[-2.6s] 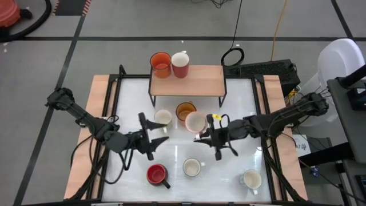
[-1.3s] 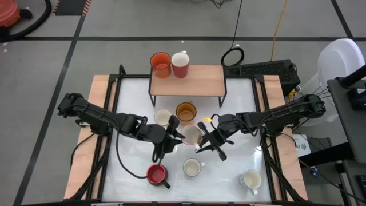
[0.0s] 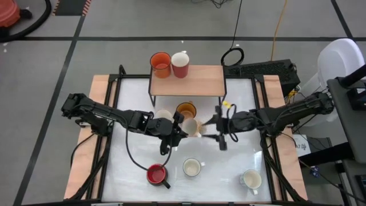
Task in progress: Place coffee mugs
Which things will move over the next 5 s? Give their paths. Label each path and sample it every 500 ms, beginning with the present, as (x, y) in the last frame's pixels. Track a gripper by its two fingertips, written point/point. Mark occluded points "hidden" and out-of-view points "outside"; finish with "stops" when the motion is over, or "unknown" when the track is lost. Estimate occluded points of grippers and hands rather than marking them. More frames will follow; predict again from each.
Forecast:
yellow patterned mug: (194, 128) (195, 117) (192, 102) (198, 86) (202, 57) (202, 68) (202, 66) (201, 64) (200, 65) (200, 68) (199, 71)
robot's left gripper: (187, 135)/(187, 135) (192, 124)/(192, 124) (191, 109)/(191, 109) (197, 92)/(197, 93) (201, 66)/(201, 66) (205, 73)/(205, 73) (197, 47)/(197, 48) (196, 59)/(197, 59) (201, 71)/(202, 72) (201, 74)/(201, 75) (198, 72)/(199, 76)
robot's right gripper: (202, 134)/(201, 124) (208, 118)/(211, 109) (212, 109)/(218, 101) (214, 105)/(220, 98) (219, 103)/(226, 96) (226, 105)/(233, 98) stops

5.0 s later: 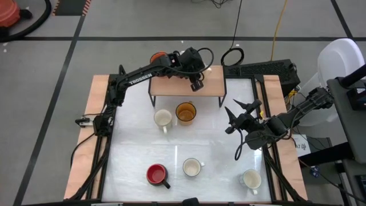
robot's left gripper: (198, 72)/(199, 76) (196, 65)/(198, 70) (188, 79)/(189, 84) (174, 92)/(176, 97) (154, 96)/(156, 100) stops
robot's right gripper: (226, 106)/(232, 99) (222, 108)/(228, 100) (210, 105)/(212, 101) (208, 90)/(209, 90) (208, 78)/(208, 78) (206, 72)/(206, 72) (210, 67)/(210, 67) (210, 63)/(210, 63) (210, 61)/(210, 61) (207, 60)/(207, 60) (206, 59)/(206, 59)

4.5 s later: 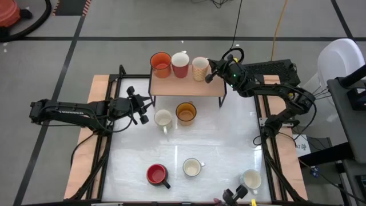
robot's right gripper: (207, 60)/(207, 60) (206, 59)/(206, 59) (207, 66)/(207, 66) (206, 75)/(206, 75) (205, 76)/(205, 76) (203, 75)/(203, 75) (204, 73)/(204, 73) (201, 78)/(201, 78) (200, 76)/(200, 76) stops

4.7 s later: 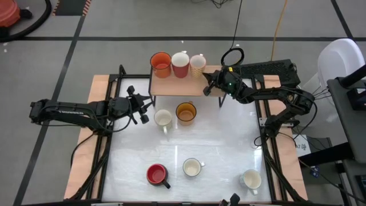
robot's left gripper: (153, 97)/(155, 101) (153, 97)/(155, 101) (154, 96)/(156, 100) (154, 96)/(156, 100) (154, 96)/(156, 100) (154, 97)/(156, 101) (155, 101)/(157, 105) (156, 106)/(158, 111) (157, 109)/(158, 113) (156, 110)/(158, 117) (157, 115)/(158, 128)
robot's right gripper: (203, 72)/(203, 72) (200, 75)/(200, 75) (199, 73)/(199, 73) (200, 71)/(200, 71) (201, 71)/(201, 71) (200, 71)/(200, 71) (202, 86)/(202, 86) (210, 102)/(210, 102) (207, 112)/(207, 112) (201, 117)/(201, 117) (201, 120)/(201, 120)

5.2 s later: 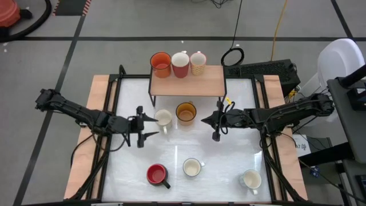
black mug with red interior: (157, 175) (157, 175) (157, 175) (157, 175) (157, 175) (157, 175) (157, 175) (157, 175) (157, 175) (155, 172) (165, 147)
robot's left gripper: (159, 121)/(159, 132) (160, 127)/(160, 134) (159, 124)/(159, 134) (156, 125)/(154, 135) (161, 128)/(158, 139) (158, 150)/(154, 162) (152, 161)/(151, 173) (154, 159)/(156, 171) (148, 160)/(151, 169) (153, 160)/(153, 161) (159, 136)/(160, 136)
robot's right gripper: (201, 120)/(201, 120) (201, 120)/(201, 120) (201, 120)/(201, 120) (201, 120)/(201, 120) (201, 118)/(201, 118) (201, 118)/(201, 118) (201, 118)/(201, 118) (201, 121)/(201, 121) (201, 120)/(201, 120) (199, 120)/(199, 120) (199, 112)/(199, 112)

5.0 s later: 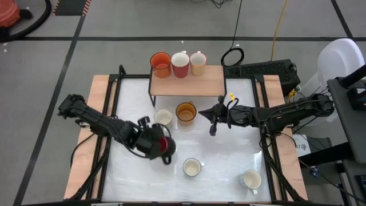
black mug with red interior: (165, 147) (172, 129) (178, 116) (178, 108) (179, 107) (180, 106) (181, 107) (184, 114) (186, 121) (190, 120) (195, 113)
robot's left gripper: (159, 136)/(160, 136) (166, 119)/(166, 119) (169, 107)/(170, 107) (168, 100)/(169, 101) (170, 98)/(171, 98) (170, 98)/(171, 98) (171, 99)/(172, 100) (169, 99)/(176, 106) (163, 97)/(170, 109) (155, 106)/(161, 117) (153, 124)/(157, 135)
robot's right gripper: (199, 112)/(199, 112) (195, 123)/(195, 123) (184, 130)/(187, 124) (187, 127)/(189, 120) (188, 117)/(192, 111) (188, 115)/(191, 111) (188, 116)/(189, 113) (188, 116)/(189, 113) (188, 115)/(189, 113) (192, 114)/(192, 113) (202, 96)/(202, 95)

